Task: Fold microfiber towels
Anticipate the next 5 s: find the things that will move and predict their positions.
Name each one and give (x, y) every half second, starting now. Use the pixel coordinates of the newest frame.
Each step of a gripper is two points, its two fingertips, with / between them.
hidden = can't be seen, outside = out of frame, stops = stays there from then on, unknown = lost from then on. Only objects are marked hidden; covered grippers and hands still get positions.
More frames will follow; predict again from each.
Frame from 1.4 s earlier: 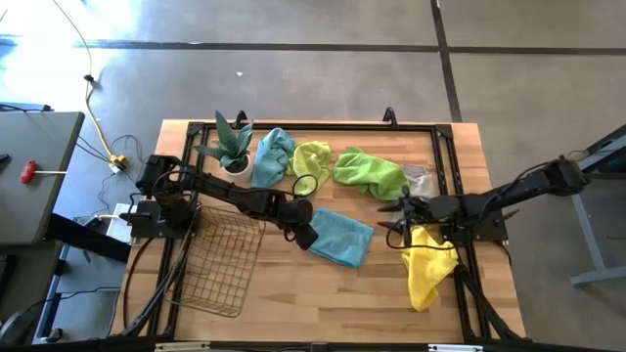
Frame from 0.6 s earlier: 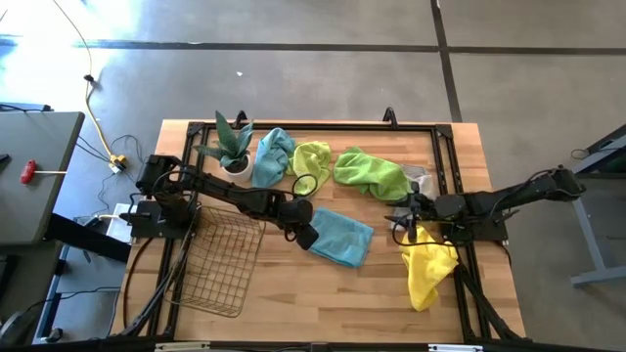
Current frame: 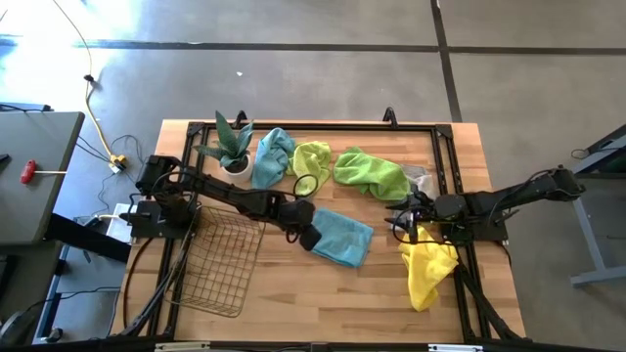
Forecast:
folded blue towel: (338, 237) (339, 237) (339, 238) (340, 240) (341, 247) (342, 254) (325, 256) (291, 250) (294, 241) (260, 260) (226, 272)
robot's left gripper: (309, 227)/(316, 235) (303, 226)/(312, 232) (303, 225)/(317, 231) (318, 232)/(331, 237) (320, 234)/(324, 236) (323, 250)/(323, 250) (310, 244)/(310, 244) (286, 233)/(286, 233) (279, 234)/(279, 234) (243, 244)/(243, 244) (202, 271)/(202, 271)

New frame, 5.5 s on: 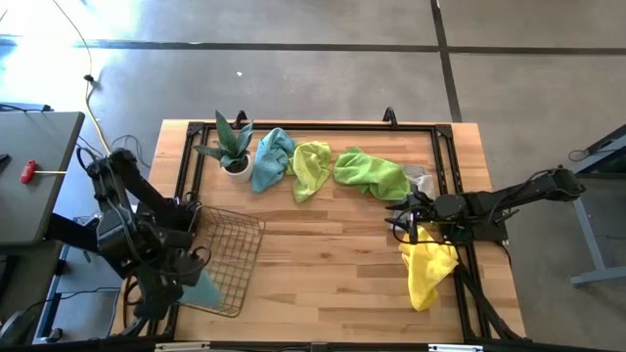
folded blue towel: (194, 285) (203, 283) (214, 279) (223, 270) (228, 260) stops
yellow-green towel: (310, 169) (310, 169) (310, 169) (310, 169) (310, 169) (310, 169) (310, 169) (310, 169) (311, 170) (313, 178) (316, 210)
robot's left gripper: (179, 285)/(179, 285) (189, 277)/(189, 277) (206, 263)/(206, 264) (223, 247)/(223, 248) (228, 235)/(226, 245) (265, 207)/(267, 219) (307, 192)/(309, 202) (309, 185)/(312, 197) (301, 183)/(307, 194) (307, 203)/(307, 204) (316, 250)/(316, 250)

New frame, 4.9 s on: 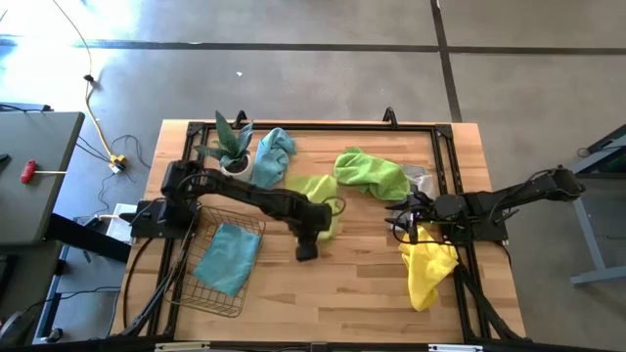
yellow-green towel: (314, 204) (322, 234) (324, 237) (326, 232) (327, 230) (330, 227) stops
robot's left gripper: (314, 242)/(314, 242) (321, 265)/(321, 265) (332, 246)/(332, 246) (335, 224)/(335, 224) (340, 218)/(340, 219) (342, 216)/(342, 217) (342, 210)/(342, 210) (342, 211)/(342, 211) (342, 212)/(342, 212) (342, 214)/(342, 214) (331, 216)/(331, 217)
robot's right gripper: (385, 219)/(385, 208) (385, 219)/(385, 208) (384, 218)/(385, 207) (384, 207)/(385, 199) (386, 213)/(385, 201) (363, 212)/(364, 199) (346, 213)/(348, 199) (351, 195)/(357, 183) (355, 200)/(360, 189) (357, 211)/(363, 201) (360, 221)/(360, 220)

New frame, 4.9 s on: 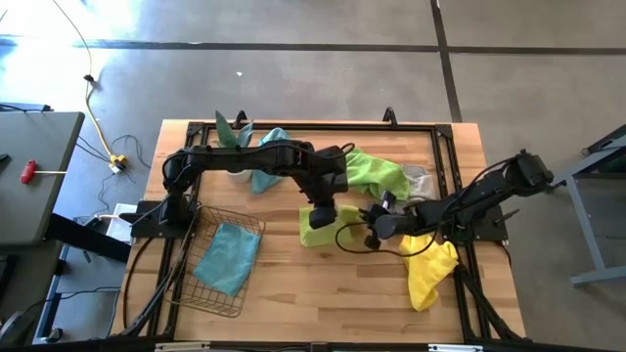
yellow-green towel: (331, 225) (334, 225) (339, 220) (345, 210) (345, 209) (339, 218) (332, 226) (328, 237) (330, 249) (332, 255) (334, 253)
robot's left gripper: (335, 216)/(335, 216) (311, 216)/(311, 218) (292, 203)/(292, 205) (302, 200)/(302, 200) (294, 168)/(294, 168) (289, 146)/(289, 146) (284, 217)/(284, 217) (286, 273)/(286, 273) (288, 281)/(288, 281) (283, 264)/(283, 264) (287, 249)/(287, 249)
robot's right gripper: (360, 218)/(360, 217) (366, 221)/(366, 221) (373, 204)/(373, 204) (374, 200)/(374, 200) (375, 174)/(375, 174) (368, 147)/(368, 147) (369, 213)/(369, 213) (364, 275)/(364, 275) (364, 280)/(364, 280) (363, 261)/(363, 261) (360, 251)/(360, 249)

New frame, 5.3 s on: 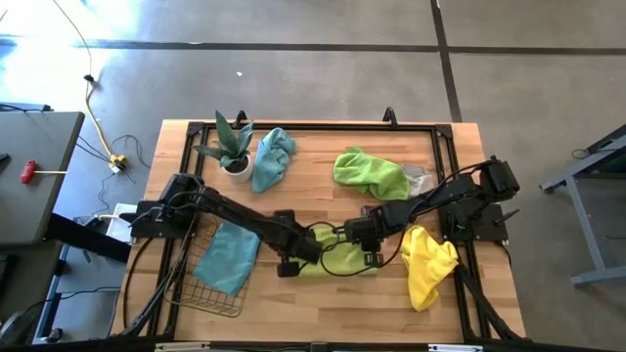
robot's left gripper: (289, 244)/(289, 244) (285, 243)/(285, 243) (283, 240)/(283, 240) (283, 240)/(283, 240) (283, 240)/(283, 240) (283, 237)/(283, 237) (286, 227)/(286, 227) (288, 219)/(288, 221) (290, 214)/(291, 223) (305, 236)/(304, 243) (306, 237)/(306, 244)
robot's right gripper: (364, 246)/(363, 239) (365, 240)/(364, 232) (360, 243)/(359, 235) (358, 246)/(358, 239) (362, 247)/(362, 246) (366, 245)/(366, 245) (366, 232)/(366, 232) (367, 231)/(367, 225) (369, 228)/(371, 220) (362, 254)/(363, 244) (363, 257)/(363, 247)

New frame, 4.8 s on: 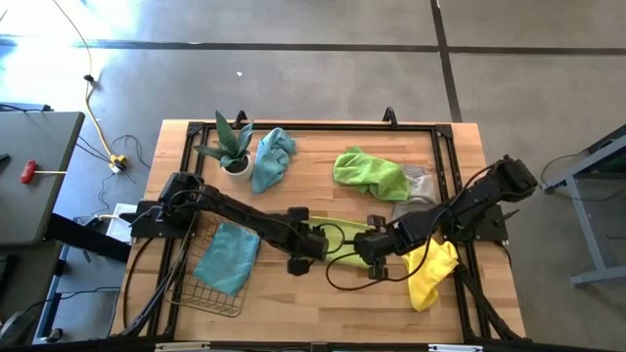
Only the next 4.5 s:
robot's left gripper: (306, 237)/(305, 244) (304, 239)/(304, 246) (310, 238)/(310, 246) (302, 240)/(302, 247) (302, 248)/(303, 255) (308, 254)/(308, 261) (305, 251)/(305, 258) (305, 249)/(306, 256) stops
robot's right gripper: (363, 257)/(363, 247) (362, 257)/(363, 247) (363, 257)/(363, 247) (362, 257)/(363, 247) (362, 257)/(362, 247) (345, 260)/(348, 252) (366, 252)/(371, 245) (379, 249)/(385, 244) (372, 247)/(379, 243) (372, 243)/(375, 242)

